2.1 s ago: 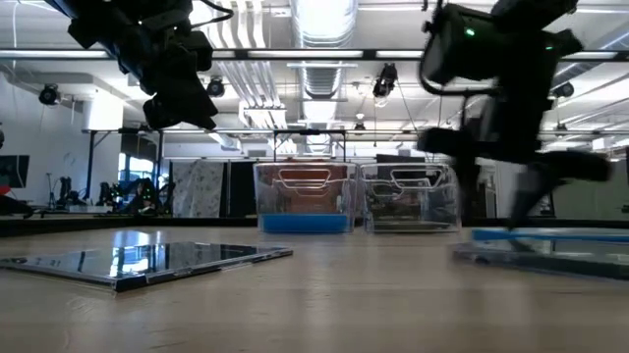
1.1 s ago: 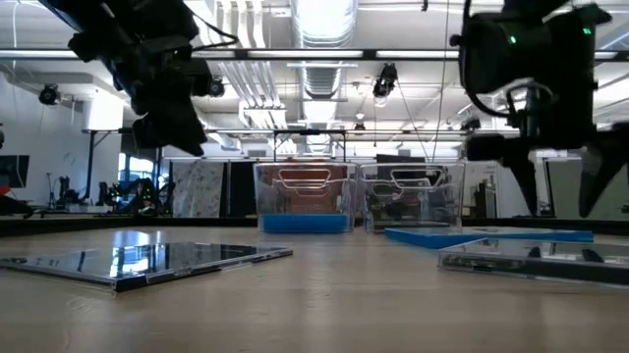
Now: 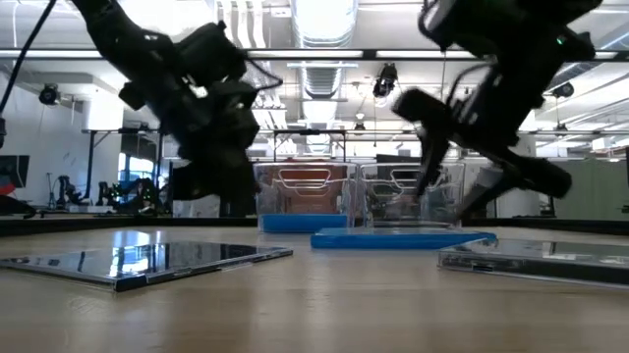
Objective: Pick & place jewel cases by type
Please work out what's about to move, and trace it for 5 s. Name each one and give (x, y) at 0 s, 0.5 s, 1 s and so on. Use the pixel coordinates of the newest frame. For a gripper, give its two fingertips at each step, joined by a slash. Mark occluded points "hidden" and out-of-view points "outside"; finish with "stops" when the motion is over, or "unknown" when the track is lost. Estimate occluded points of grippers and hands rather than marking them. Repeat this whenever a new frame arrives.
blue translucent disc case: (403, 238) (403, 238) (381, 227) (364, 214) (364, 195) (357, 169) (322, 110) (304, 134) (304, 174) (308, 212) (308, 212)
robot's left gripper: (250, 203)/(257, 191) (288, 212)/(297, 200) (312, 235)/(321, 221) (265, 264)/(272, 253) (275, 258)/(282, 247) (247, 154)/(252, 142) (233, 71)/(237, 57) (232, 73)/(235, 62) (231, 84)/(238, 75) (232, 91)/(240, 83) (225, 124)/(231, 114)
robot's right gripper: (416, 203)/(448, 221) (463, 217)/(501, 231) (439, 240)/(475, 258) (391, 152)/(418, 180) (362, 162)/(389, 193) (371, 126)/(372, 127) (341, 79)/(342, 79) (334, 117)/(335, 118) (344, 166)/(345, 169) (342, 143)/(348, 140) (370, 69)/(389, 79)

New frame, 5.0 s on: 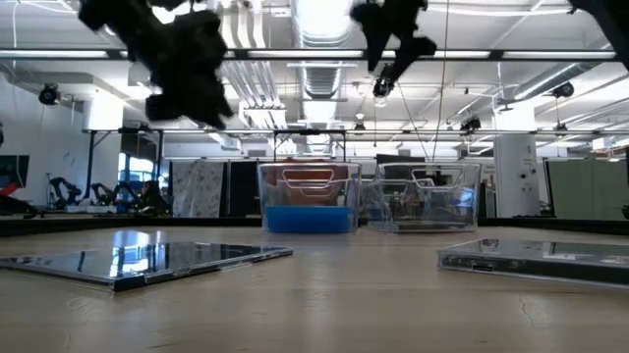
slim black jewel case: (138, 263) (138, 263) (138, 263) (138, 263) (156, 259) (234, 246) (250, 244) (247, 244) (231, 245) (226, 236) (242, 215)
robot's left gripper: (225, 124)/(231, 114) (133, 209)/(125, 192) (100, 224)/(90, 209) (82, 240)/(69, 231) (101, 242)/(92, 237) (105, 242)/(99, 236) (153, 227)/(159, 217) (139, 225)/(146, 212) (153, 244)/(168, 232) (171, 242)/(186, 229) (197, 185)/(209, 163)
robot's right gripper: (370, 69)/(389, 79) (282, 53)/(316, 93) (179, 136)/(212, 190) (7, 127)/(35, 162) outside/(6, 278) (161, 207)/(183, 199) (316, 182)/(340, 189) (302, 220)/(333, 241) (275, 232)/(307, 253) (277, 237)/(314, 262) (286, 244)/(328, 271)

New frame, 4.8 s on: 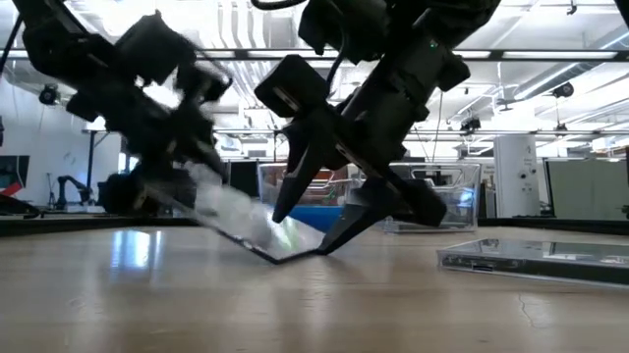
slim black jewel case: (241, 216) (243, 213) (246, 211) (334, 95) (382, 120) (407, 166) (418, 202) (420, 219) stops
robot's left gripper: (213, 195)/(225, 176) (199, 185)/(210, 164) (213, 170)/(213, 169) (317, 74)/(317, 74) (368, 83)/(368, 83) (372, 135)/(372, 135) (369, 114)/(373, 113) (395, 103)/(399, 99) (390, 127)/(389, 117) (379, 211)/(379, 206) (413, 207)/(412, 198)
robot's right gripper: (286, 243)/(328, 271) (278, 237)/(320, 265) (348, 217)/(395, 246) (515, 115)/(559, 141) (528, 127)/(571, 149) (529, 132)/(576, 155) (527, 133)/(578, 156) (544, 139)/(598, 162) outside outside outside

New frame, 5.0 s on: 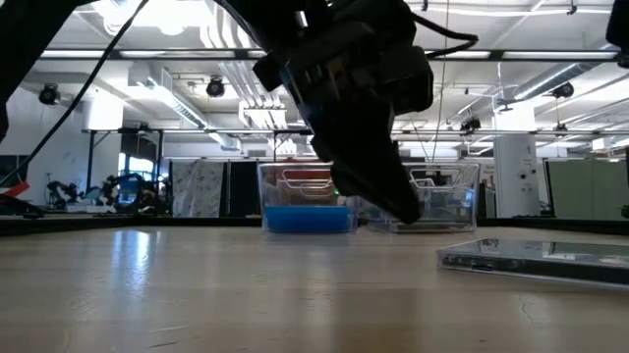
thick clear jewel case: (552, 261) (538, 260) (527, 259) (527, 259) (543, 269) (513, 268) (461, 256) (420, 247) (420, 254) (367, 249) (358, 247)
robot's left gripper: (413, 207)/(412, 198) (385, 250)/(381, 240) (437, 190)/(435, 178) (429, 210)/(431, 208) (415, 251)/(416, 246) (362, 268)/(360, 259) (362, 184)/(358, 175) (307, 229)/(304, 222) (292, 244)/(289, 238) (271, 257)/(265, 250) (288, 202)/(286, 196)
robot's right gripper: outside (613, 260)/outside (610, 239)/outside outside outside (555, 251)/outside (507, 183)/(568, 214) (479, 145)/(532, 176) (477, 242)/(541, 272) (423, 212)/(473, 244) (423, 201)/(474, 236)

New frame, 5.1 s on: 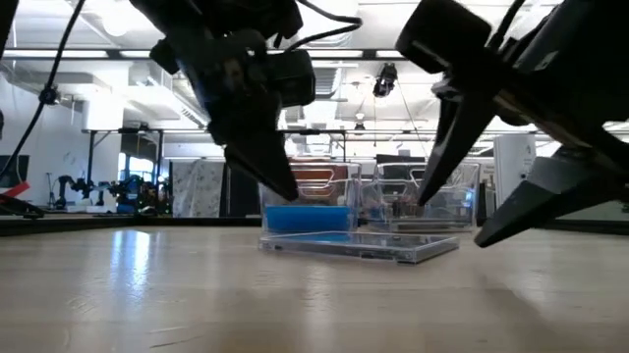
thick clear jewel case: (359, 247) (364, 247) (347, 251) (332, 235) (328, 208) (327, 180) (329, 168) (333, 171) (361, 165) (395, 157) (410, 169)
robot's left gripper: (294, 190)/(293, 184) (297, 242)/(300, 240) (269, 256)/(270, 253) (269, 255)/(270, 251) (246, 265)/(246, 260) (252, 252)/(253, 244) (276, 238)/(278, 229) (280, 245)/(282, 238) (249, 160)/(250, 152) (239, 90)/(242, 81) (218, 84)/(220, 77)
robot's right gripper: (425, 204)/(477, 239) (414, 211)/(466, 246) (414, 240)/(463, 271) (381, 214)/(426, 247) (362, 148)/(401, 184) (333, 91)/(365, 128) (324, 106)/(359, 146) (349, 150)/(361, 161) (409, 123)/(412, 125) (405, 80)/(406, 82) (413, 155)/(414, 156)

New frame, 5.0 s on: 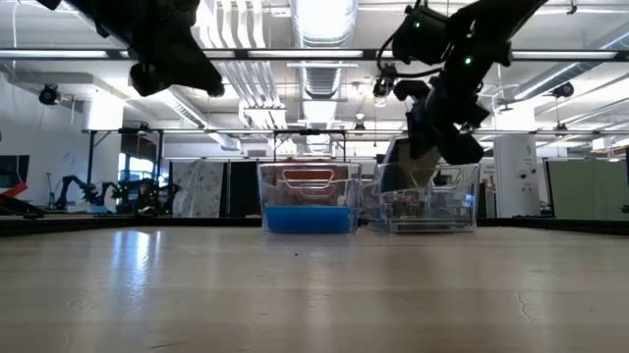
thick clear jewel case: (410, 169) (409, 177) (413, 196) (419, 217) stops
slim black jewel case: hidden hidden hidden hidden hidden hidden hidden hidden (455, 250) (423, 247) (404, 247)
robot's left gripper: (218, 84)/(220, 77) (222, 84)/(223, 78) (225, 83)/(227, 76) (228, 79)/(230, 72) (231, 93)/(234, 84) (238, 102)/(241, 93) (240, 99)/(243, 89) (268, 108)/(271, 97) (358, 158)/(363, 149) (325, 203)/(329, 199) (328, 244)/(333, 240)
robot's right gripper: (413, 155)/(414, 156) (412, 159)/(417, 164) (399, 131)/(421, 142) (489, 67)/(528, 76) outside outside outside outside outside (528, 198)/(569, 222) (443, 202)/(512, 236)

